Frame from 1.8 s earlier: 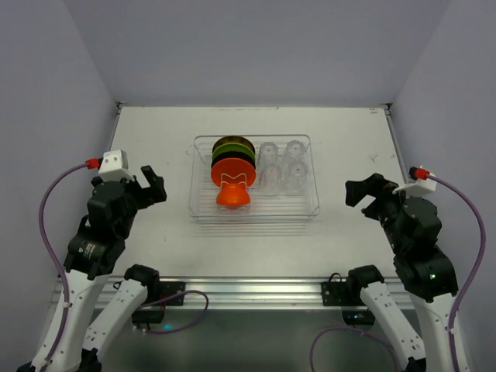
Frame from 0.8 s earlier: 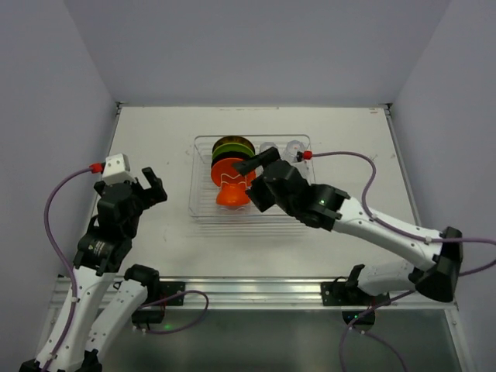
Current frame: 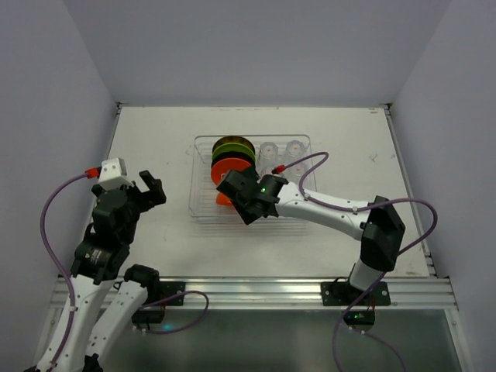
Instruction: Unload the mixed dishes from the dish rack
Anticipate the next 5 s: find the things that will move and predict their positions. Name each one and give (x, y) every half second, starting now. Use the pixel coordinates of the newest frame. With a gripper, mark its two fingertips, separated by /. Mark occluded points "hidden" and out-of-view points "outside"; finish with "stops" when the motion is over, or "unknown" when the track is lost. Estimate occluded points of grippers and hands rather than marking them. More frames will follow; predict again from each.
robot's right gripper: (228, 187)/(242, 209) (223, 185)/(237, 207) (221, 184)/(234, 205) (217, 181)/(229, 202) (216, 173)/(223, 195) (221, 175)/(227, 195) (225, 176)/(229, 195) (226, 178)/(228, 194) (227, 180)/(229, 193) stops

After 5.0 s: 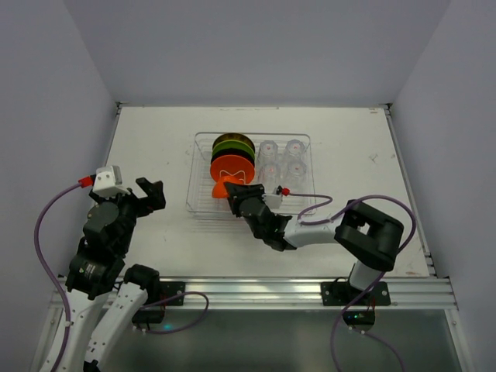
orange bowl: (229, 187) (229, 188) (227, 183) (223, 175) (215, 170) (225, 203) (218, 215) (208, 207) (190, 186) (162, 156) (156, 148)
robot's left gripper: (132, 189)/(161, 182) (132, 189)/(161, 182) (132, 189)/(161, 182) (130, 189)/(159, 182) (105, 150)/(138, 142) (184, 173)/(209, 175) (188, 194)/(212, 199) (197, 205)/(197, 205) (179, 185)/(179, 185) (145, 157)/(145, 156) (147, 156)/(147, 155)
robot's right gripper: (226, 183)/(227, 189) (227, 184)/(227, 188) (225, 179)/(225, 181) (213, 172)/(214, 173) (202, 174)/(203, 173) (233, 231)/(233, 229) (229, 232)/(229, 231) (219, 222)/(219, 221) (227, 217)/(223, 188) (255, 175)/(281, 158) (265, 180)/(291, 166)

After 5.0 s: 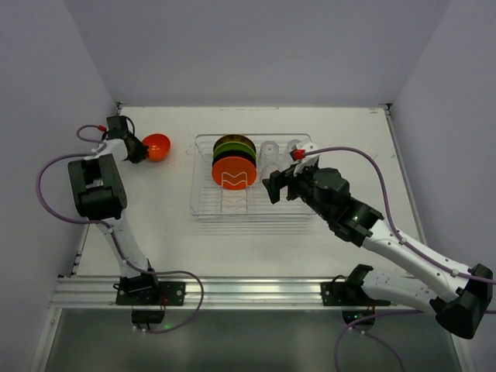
orange plate: (234, 173) (234, 173) (234, 173) (234, 173) (234, 174) (233, 174) (233, 174) (232, 156) (235, 153) (239, 169) (239, 169)
robot's left gripper: (147, 156)/(147, 155) (136, 161)/(153, 145) (123, 156)/(146, 140) (139, 187)/(165, 178) (145, 188)/(171, 180) (146, 188)/(172, 180) (147, 188)/(172, 180) (144, 186)/(170, 178) (173, 157)/(195, 162) (206, 155)/(224, 163) (219, 162)/(223, 164)
robot's right gripper: (264, 180)/(290, 166) (260, 183)/(285, 169) (250, 179)/(268, 163) (238, 168)/(245, 154) (241, 170)/(243, 162) (241, 167)/(242, 165) (242, 165)/(242, 163) (245, 146)/(246, 145) (256, 146)/(257, 146) (259, 170)/(259, 170) (258, 171)/(258, 171)

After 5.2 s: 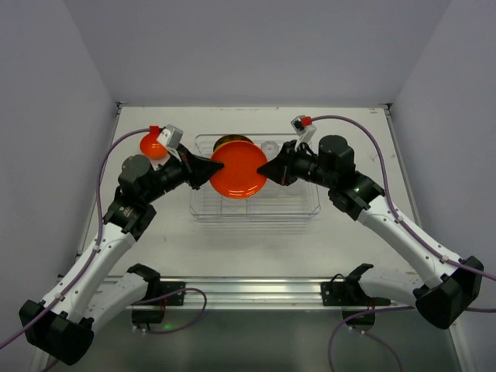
orange plate: (239, 169) (210, 157) (133, 179) (149, 195) stops
black plate: hidden (234, 166) (234, 166) (234, 166) (234, 166) (234, 166) (234, 166) (234, 167) (234, 165) (240, 157) (272, 141)
robot's left gripper: (223, 164)/(223, 164) (193, 157)/(193, 157) (125, 191)/(125, 191) (140, 203)/(141, 201) (122, 206)/(133, 183) (116, 184)/(141, 169) (129, 184)/(157, 175) (134, 185)/(162, 177) (135, 185)/(162, 177) (134, 185)/(161, 177) (185, 165)/(202, 170)
robot's right gripper: (259, 169)/(259, 169) (259, 168)/(279, 164) (284, 170)/(305, 168) (286, 174)/(307, 170) (283, 177)/(304, 171) (265, 173)/(283, 162) (246, 164)/(256, 148) (240, 160)/(246, 147) (240, 157)/(241, 156) (243, 146)/(243, 145) (288, 147)/(288, 146)

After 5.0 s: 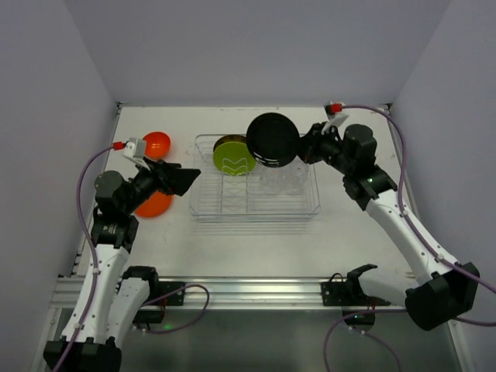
black plate: (273, 139) (257, 175) (250, 176) (203, 175) (144, 177) (147, 193) stops
robot's left gripper: (181, 166)/(199, 170) (220, 173)/(232, 179) (231, 177)/(233, 178) (204, 171)/(204, 171) (132, 204)/(132, 204) (136, 213)/(141, 201) (125, 204)/(140, 183) (140, 182)/(166, 173) (145, 188)/(170, 180) stops
robot's right gripper: (288, 143)/(288, 143) (273, 176)/(273, 176) (267, 179)/(268, 179) (255, 180)/(265, 179) (275, 176)/(290, 172) (275, 180)/(291, 175) (271, 178)/(287, 173) (248, 147)/(265, 133) (240, 148)/(248, 135) (237, 151)/(241, 144) (239, 150)/(239, 150)

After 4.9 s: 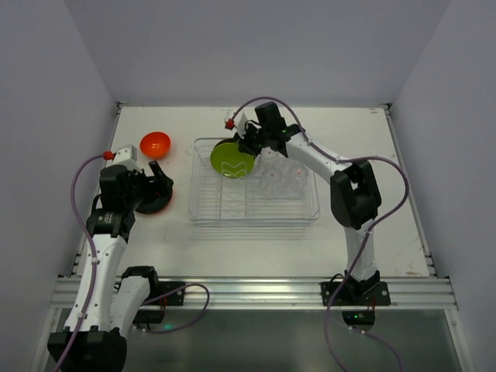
green plate: (233, 160) (231, 145) (231, 169) (223, 175) (185, 157) (158, 180) (145, 194) (149, 197) (153, 196) stops
robot's left gripper: (147, 189)/(172, 181) (145, 187)/(170, 180) (185, 172)/(200, 176) (203, 176)/(210, 178) (183, 164)/(183, 164) (137, 207)/(138, 207) (136, 202)/(136, 201) (128, 207)/(140, 188) (130, 207)/(144, 187) (122, 180)/(144, 167) (138, 184)/(164, 176)
robot's right gripper: (239, 149)/(239, 149) (242, 133)/(242, 133) (250, 162)/(250, 162) (240, 172)/(240, 172) (244, 166)/(256, 167) (275, 168)/(287, 171) (275, 170)/(285, 172) (277, 170)/(287, 170) (294, 158)/(316, 158) (283, 167)/(309, 158) (242, 141)/(258, 119)

